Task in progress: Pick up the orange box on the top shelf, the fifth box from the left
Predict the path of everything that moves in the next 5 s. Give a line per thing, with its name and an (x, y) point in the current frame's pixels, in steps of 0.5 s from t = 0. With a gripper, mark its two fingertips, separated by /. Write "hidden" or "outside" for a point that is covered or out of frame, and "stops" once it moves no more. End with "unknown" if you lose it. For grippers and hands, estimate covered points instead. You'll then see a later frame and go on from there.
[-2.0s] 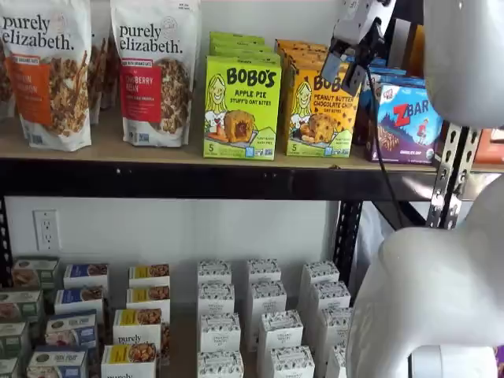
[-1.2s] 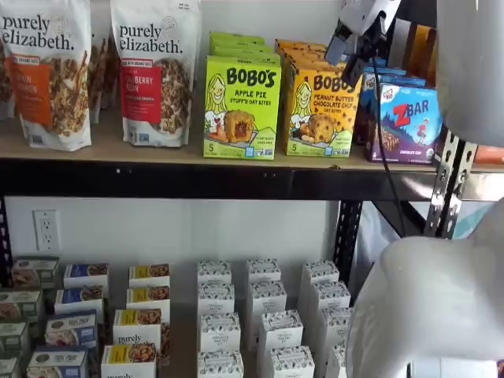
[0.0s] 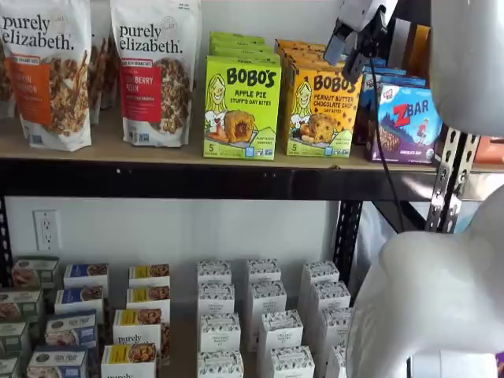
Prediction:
robot gripper: (329, 62)/(349, 80) (325, 51)/(342, 72) (329, 50)/(344, 73) (332, 49)/(347, 74) (336, 47)/(350, 75) (339, 46)/(353, 77) (338, 46)/(352, 78) (335, 45)/(349, 78) (334, 46)/(348, 77) (333, 51)/(346, 78) (332, 57)/(346, 82)

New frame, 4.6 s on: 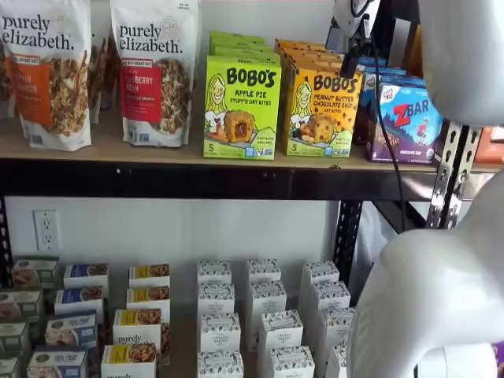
robot gripper: (332, 52)/(346, 78) (332, 58)/(346, 82) (332, 64)/(347, 87) (333, 71)/(348, 94) (333, 77)/(347, 100) (334, 81)/(345, 100) (337, 88)/(343, 99) (337, 90)/(341, 98) (336, 90)/(340, 98) (338, 90)/(342, 98) (341, 87)/(345, 95)

